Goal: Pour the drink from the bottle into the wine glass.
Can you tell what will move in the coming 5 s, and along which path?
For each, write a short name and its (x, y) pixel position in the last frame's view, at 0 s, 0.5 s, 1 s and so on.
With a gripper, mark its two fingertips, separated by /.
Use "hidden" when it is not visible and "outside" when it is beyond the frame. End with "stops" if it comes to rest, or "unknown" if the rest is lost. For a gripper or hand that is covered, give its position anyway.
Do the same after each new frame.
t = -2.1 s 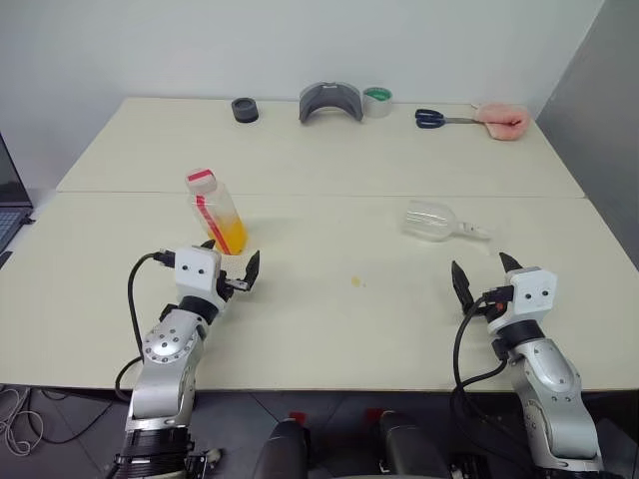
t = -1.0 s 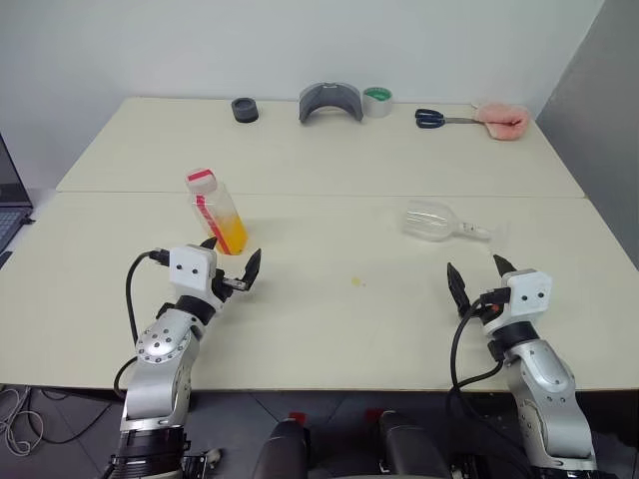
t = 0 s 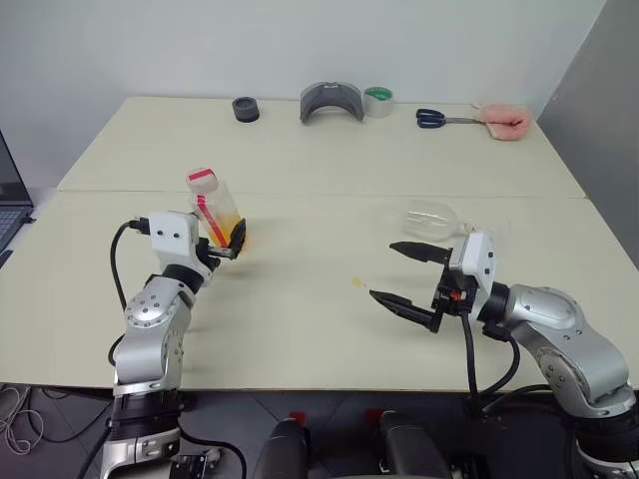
clear bottle of orange drink: (218, 216) (218, 216) (218, 216) (218, 216) (221, 216) (294, 232) (367, 249) stops
bottle cap with red stripe: (201, 181) (201, 181) (201, 181) (202, 181) (207, 182) (289, 198) (370, 214) (371, 214) (374, 213) stops
left gripper: (198, 214)/(245, 219) (197, 194)/(244, 197) (195, 186)/(243, 189) (198, 189)/(242, 192) (203, 192)/(234, 193) (292, 208)/(310, 220) (380, 224)/(386, 246) (380, 224)/(386, 247) (382, 223)/(389, 246) (389, 225)/(397, 249) (387, 221)/(395, 245)
right gripper: (369, 290)/(389, 245) (360, 279)/(379, 233) (354, 274)/(373, 227) (355, 274)/(373, 227) (355, 272)/(374, 227) (357, 243)/(385, 203) (358, 215)/(395, 180) (355, 214)/(383, 188) (353, 218)/(370, 198) (364, 228)/(376, 198) (364, 224)/(400, 188)

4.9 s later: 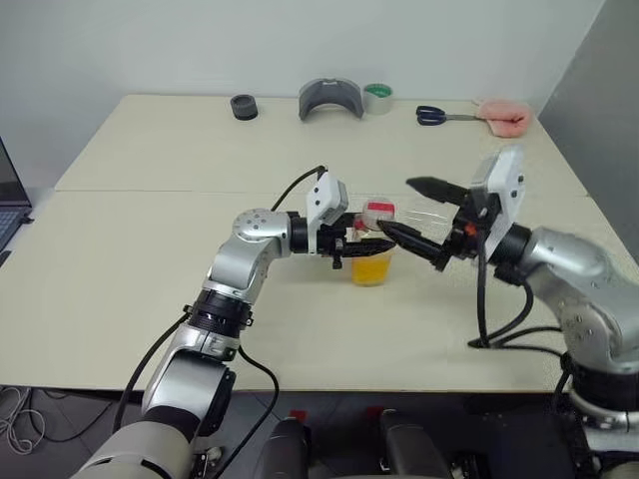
right gripper: (376, 222)/(406, 182) (362, 224)/(391, 191) (360, 224)/(380, 195) (362, 231)/(370, 205) (365, 231)/(396, 191) (357, 205)/(404, 184) (359, 204)/(384, 192) (365, 220)/(375, 195) (363, 229)/(388, 185) (350, 221)/(386, 180) (360, 212)/(399, 175)

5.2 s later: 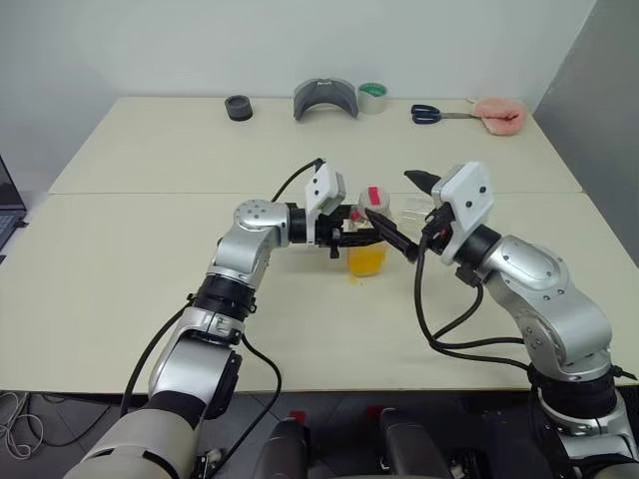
clear bottle of orange drink: (369, 236) (364, 235) (363, 235) (362, 236) (362, 236) (362, 236) (362, 236) (362, 235) (360, 235) (356, 232) (331, 215)
bottle cap with red stripe: (374, 201) (369, 200) (367, 200) (366, 199) (366, 199) (366, 199) (365, 199) (365, 195) (397, 207) (466, 252) (498, 289)
left gripper: (380, 211)/(388, 235) (377, 210)/(384, 234) (376, 210)/(383, 234) (375, 210)/(382, 235) (375, 210)/(382, 235) (375, 210)/(382, 235) (375, 210)/(382, 235) (375, 210)/(383, 235) (375, 210)/(382, 234) (370, 207)/(378, 231) (339, 190)/(351, 209)
right gripper: (364, 209)/(404, 173) (361, 207)/(400, 171) (352, 205)/(390, 169) (350, 204)/(388, 168) (353, 206)/(391, 170) (352, 210)/(389, 176) (347, 213)/(380, 182) (349, 206)/(373, 180) (383, 214)/(405, 195) (444, 255)/(476, 243) (468, 290)/(509, 272)

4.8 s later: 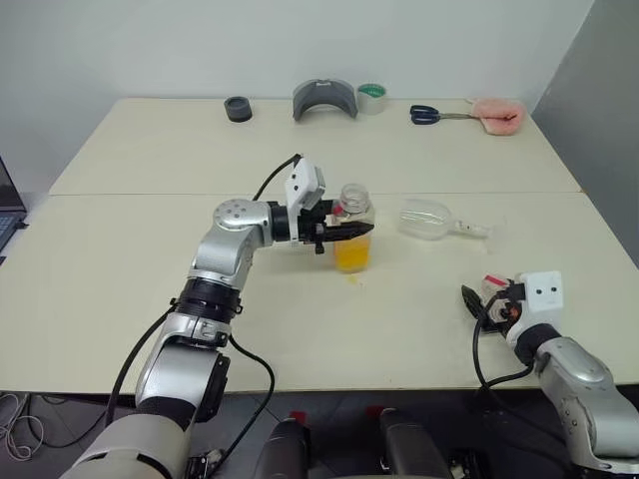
clear bottle of orange drink: (353, 229) (286, 200) (223, 189) (203, 190) (202, 190) (203, 190) (203, 190) (202, 191) (202, 191) (202, 191) (192, 194)
clear wine glass: (444, 224) (444, 224) (444, 224) (444, 224) (444, 224) (444, 224) (444, 224) (444, 224) (444, 224) (444, 224) (428, 195)
left gripper: (365, 204)/(374, 227) (284, 176)/(304, 189) (208, 166)/(238, 170) (184, 169)/(221, 172) (182, 181)/(227, 186) (189, 215)/(232, 223) (247, 245)/(281, 268) (328, 245)/(350, 285) (338, 241)/(357, 280) (341, 237)/(362, 275) (335, 235)/(359, 270)
right gripper: (462, 285)/(505, 274) (435, 278)/(471, 250) (347, 254)/(376, 217) (292, 250)/(318, 211) (289, 255)/(316, 216) (322, 267)/(350, 232) (394, 263)/(423, 229) (451, 248)/(471, 211) (455, 245)/(466, 208) (459, 235)/(459, 219) (429, 217)/(436, 210)

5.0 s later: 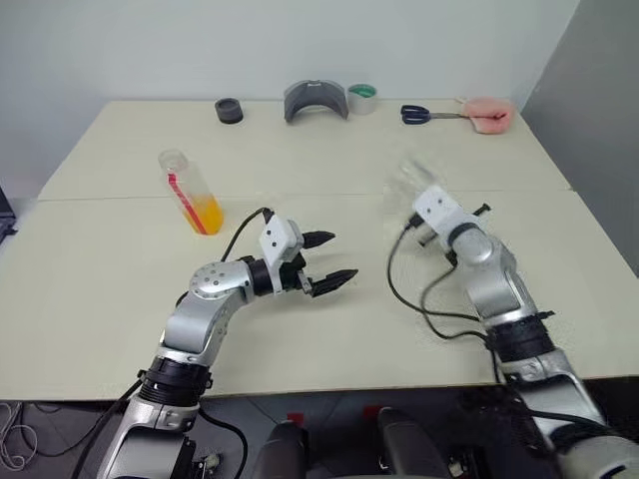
clear wine glass: (428, 195) (415, 180) (416, 194) (332, 198) (330, 195) (332, 195) (332, 195) (337, 195) stops
left gripper: (335, 235)/(359, 270) (308, 235)/(327, 268) (307, 230)/(326, 264) (257, 217)/(286, 246) (250, 204)/(281, 235) (251, 202)/(282, 234) (251, 195)/(284, 228) (218, 226)/(257, 244) (188, 236)/(232, 243) (179, 211)/(222, 218) (181, 198)/(222, 205)
right gripper: (429, 217)/(436, 210) (412, 203)/(420, 201) (403, 213)/(413, 212) (324, 218)/(334, 216) (323, 213)/(333, 212) (309, 223)/(347, 206) (326, 237)/(355, 218) (338, 277)/(360, 242) (338, 300)/(355, 253) (330, 296)/(347, 249) (323, 294)/(340, 246)

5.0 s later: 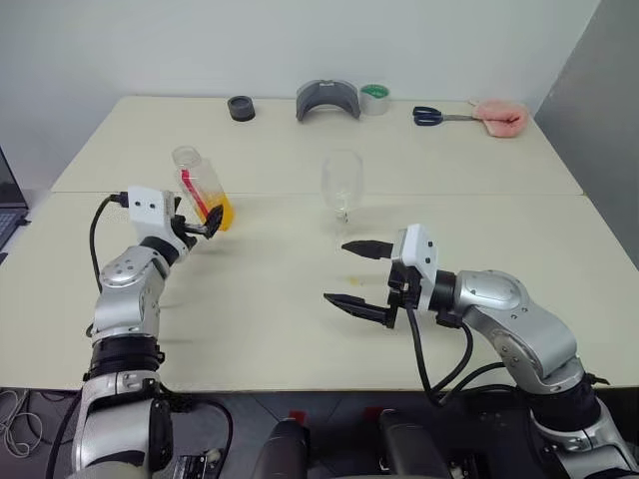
clear bottle of orange drink: (204, 190) (204, 190) (205, 190) (241, 179) (278, 152) (300, 132) (302, 125) (302, 118) (304, 112) (303, 105) (303, 102)
left gripper: (181, 198)/(222, 205) (184, 191)/(228, 197) (191, 186)/(224, 190) (229, 173)/(257, 181) (270, 140)/(294, 159) (302, 113)/(309, 144) (306, 106)/(304, 140) (307, 99)/(304, 133) (308, 89)/(305, 123) (307, 82)/(305, 117) (307, 77)/(305, 112)
right gripper: (323, 294)/(340, 246) (318, 291)/(336, 242) (311, 281)/(331, 234) (323, 259)/(348, 214) (342, 229)/(374, 192) (357, 216)/(390, 182) (369, 220)/(401, 185) (368, 221)/(399, 186) (364, 221)/(395, 186) (361, 225)/(393, 191) (359, 228)/(391, 194)

